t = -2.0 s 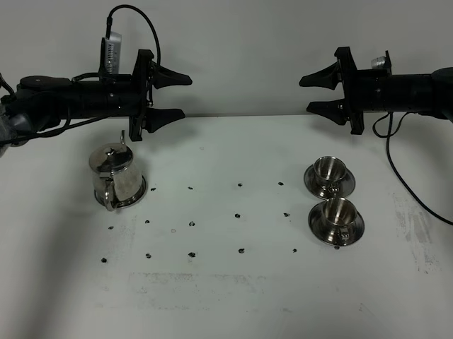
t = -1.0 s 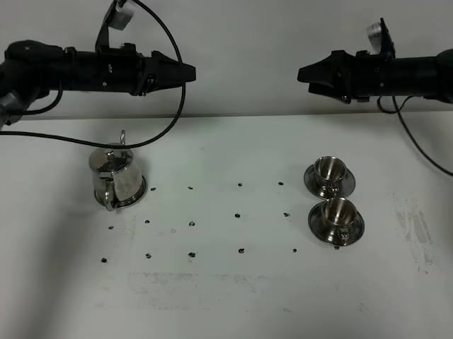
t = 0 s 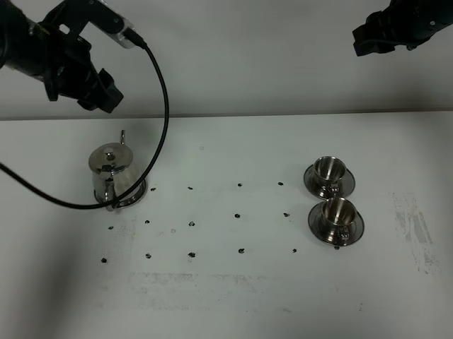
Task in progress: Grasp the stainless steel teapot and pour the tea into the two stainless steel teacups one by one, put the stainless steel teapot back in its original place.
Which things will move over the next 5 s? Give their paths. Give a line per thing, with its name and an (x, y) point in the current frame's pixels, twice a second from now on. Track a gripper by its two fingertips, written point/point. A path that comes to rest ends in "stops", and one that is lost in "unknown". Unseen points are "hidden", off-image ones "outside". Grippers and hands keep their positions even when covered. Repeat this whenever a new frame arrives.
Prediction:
left gripper: (116, 107)/(103, 100) (97, 124)/(78, 120) (80, 141)/(57, 138) (77, 145)/(53, 143) (76, 148)/(52, 145) (76, 148)/(52, 145) (76, 148)/(52, 145) (78, 149)/(54, 146) (92, 158)/(65, 155) (111, 166)/(80, 164) (119, 170)/(86, 169)
right gripper: (354, 42)/(357, 49) (389, 42)/(392, 48) outside outside outside outside outside outside outside outside outside

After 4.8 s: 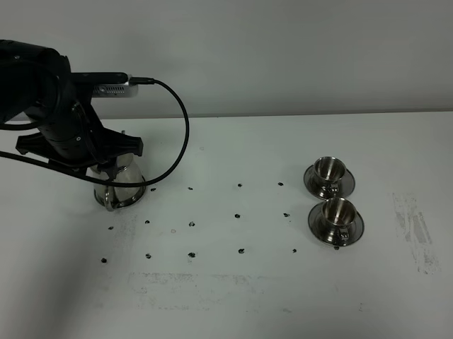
stainless steel teapot: (116, 174) (116, 174) (116, 174) (117, 173) (118, 172) (120, 171) (121, 170) (120, 167) (122, 163) (140, 143) (180, 126)
left gripper: (118, 169)/(86, 167) (120, 171)/(86, 171) (125, 174)/(93, 176) (127, 175)/(96, 177) (129, 176)/(99, 178) (131, 177)/(102, 180) (131, 178)/(103, 181) (122, 182)/(106, 184) (117, 180)/(109, 181) (126, 160)/(119, 159) (160, 144)/(155, 140)

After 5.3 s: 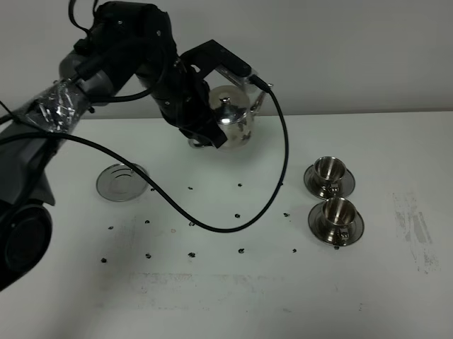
stainless steel teapot: (229, 117) (277, 125) (291, 153) (284, 162) (277, 171) (275, 172) (275, 170) (277, 167) (282, 164) (282, 160) (285, 156)
left gripper: (205, 136)/(202, 131) (248, 135)/(246, 129) (261, 152)/(261, 147) (256, 158)/(256, 152) (250, 163)/(251, 158) (249, 162)/(251, 157) (251, 158)/(253, 153) (254, 154)/(257, 149) (260, 150)/(263, 145) (261, 145)/(264, 140) (265, 141)/(268, 136)

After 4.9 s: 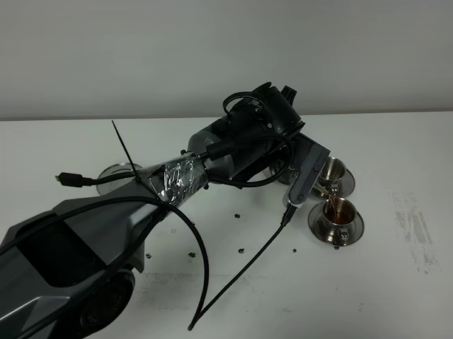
stainless steel teapot: (285, 157) (288, 154) (290, 152) (290, 150) (292, 149) (293, 149) (291, 154) (288, 160) (285, 157) (271, 177) (256, 211)
left gripper: (264, 142)/(268, 137) (268, 139)/(272, 134) (271, 136)/(275, 131) (271, 133)/(275, 128) (273, 132)/(277, 127) (274, 132)/(278, 127) (269, 140)/(273, 135) (263, 150)/(265, 144) (257, 153)/(258, 148) (242, 185)/(240, 179) (228, 225)/(225, 219)

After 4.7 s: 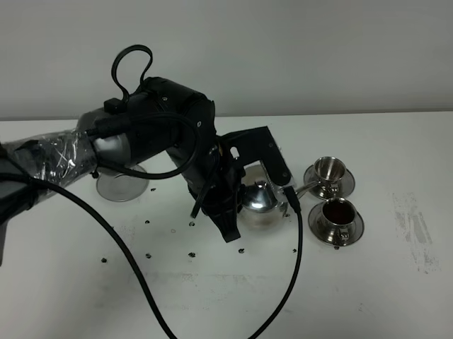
stainless steel teapot: (260, 197) (253, 220) (261, 174) (269, 131) (269, 135) (270, 136) (272, 134) (276, 135) (279, 137) (284, 133) (285, 130)
left gripper: (232, 209)/(229, 203) (226, 234)/(223, 228) (235, 188)/(232, 182) (244, 144)/(241, 138) (244, 141)/(243, 135) (246, 136)/(246, 131) (248, 130)/(249, 125) (253, 129)/(254, 123) (257, 128)/(259, 123) (264, 121)/(266, 116) (266, 118)/(268, 113)

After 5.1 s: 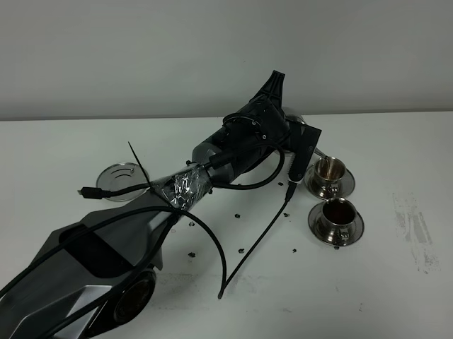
stainless steel teapot: (285, 130) (288, 127) (290, 124) (290, 124) (291, 125) (293, 123) (294, 122) (294, 122) (296, 120) (296, 119) (293, 126)
left gripper: (266, 118)/(268, 113) (269, 114)/(272, 109) (271, 112)/(274, 107) (273, 111)/(276, 106) (276, 111)/(279, 106) (278, 108)/(281, 104) (280, 107)/(283, 102) (281, 107)/(284, 102) (282, 104)/(286, 100) (282, 104)/(286, 100) (276, 113)/(279, 108)

